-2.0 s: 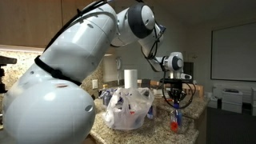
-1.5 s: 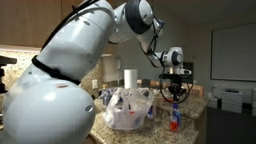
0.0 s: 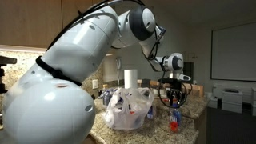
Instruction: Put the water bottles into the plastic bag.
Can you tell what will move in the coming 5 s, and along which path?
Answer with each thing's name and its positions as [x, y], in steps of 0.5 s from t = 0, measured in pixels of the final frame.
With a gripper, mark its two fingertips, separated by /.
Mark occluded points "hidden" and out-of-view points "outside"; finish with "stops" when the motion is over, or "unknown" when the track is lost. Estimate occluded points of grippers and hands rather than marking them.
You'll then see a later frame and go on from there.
clear water bottle with blue cap: [175, 119] [173, 111] [170, 103] [158, 92] [142, 84] [137, 93] [132, 104] [129, 116] stops
gripper: [178, 108]/[172, 106] [177, 107]/[173, 106] [175, 99]/[172, 98] [166, 76]/[162, 75] [146, 70]/[142, 69] [141, 80]/[138, 79] [137, 94]/[133, 92] [146, 87]/[139, 83] [163, 75]/[155, 71] [165, 93]/[157, 90] [163, 97]/[154, 94]

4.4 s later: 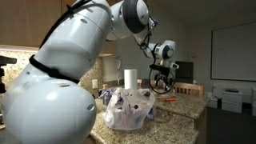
clear water bottle with blue cap: [151, 108] [151, 108] [151, 108] [151, 108] [152, 109] [152, 104] [155, 90] [154, 78] [140, 82] [131, 90] [131, 97]
gripper: [166, 91]/[157, 87] [164, 97]/[155, 94] [160, 100]/[150, 97] [156, 102]/[150, 100] [155, 102]/[151, 101] [155, 100]/[151, 99] [158, 81]/[154, 81] [160, 65]/[155, 65] [146, 72]/[141, 71] [138, 81]/[135, 80] [139, 87]/[136, 86]

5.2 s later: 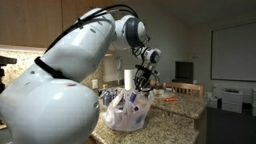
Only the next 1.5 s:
clear water bottle with blue cap: [132, 100] [129, 106] [128, 107] [126, 106]
gripper: [139, 92]/[136, 90] [143, 93]/[137, 89] [149, 77]/[142, 72] [163, 80]/[152, 77]

